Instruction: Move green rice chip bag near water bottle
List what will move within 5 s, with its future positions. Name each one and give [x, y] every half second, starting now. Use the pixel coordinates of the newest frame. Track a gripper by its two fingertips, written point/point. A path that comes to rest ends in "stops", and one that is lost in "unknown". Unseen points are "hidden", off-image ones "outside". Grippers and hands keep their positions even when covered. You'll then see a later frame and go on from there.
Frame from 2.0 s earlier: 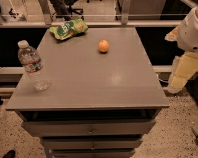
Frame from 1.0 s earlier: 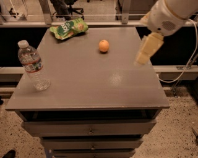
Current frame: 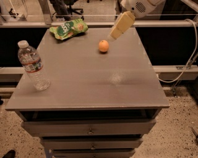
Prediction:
green rice chip bag: [69, 29] [69, 29] [69, 29] [69, 29] [69, 29] [69, 29] [69, 29] [67, 29] [67, 29] [66, 29] [63, 30]
robot gripper: [110, 39]/[121, 3] [96, 36]/[110, 4] [85, 36]/[100, 8] [76, 37]/[91, 12] [67, 37]/[82, 17] [66, 38]/[81, 18] [66, 38]/[80, 19] [68, 34]/[75, 24] [70, 30]/[73, 26] [70, 28]/[72, 25] [68, 29]/[70, 26]

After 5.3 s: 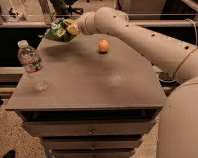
green rice chip bag: [61, 31] [58, 38] [56, 44] [55, 48] [56, 50] [57, 51] [58, 51] stops
robot gripper: [67, 29]/[69, 26] [63, 36]/[65, 33] [61, 42]/[63, 39] [60, 46]/[63, 42] [60, 48]/[63, 45] [61, 49]/[64, 45] [62, 51]/[71, 41] [62, 51]/[72, 40] [63, 52]/[74, 39] [64, 50]/[73, 40] [66, 47]/[70, 42]

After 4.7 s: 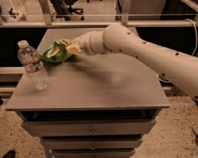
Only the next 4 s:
green rice chip bag: [58, 51] [59, 51] [59, 52] [60, 53] [61, 54] [62, 56] stops
robot gripper: [66, 48]/[71, 42] [65, 47]/[69, 42] [66, 47]/[69, 43] [67, 49]/[70, 45] [67, 50]/[71, 45] [64, 60]/[84, 35] [71, 61]/[97, 31] [99, 52]/[127, 23] [128, 43]/[158, 15]

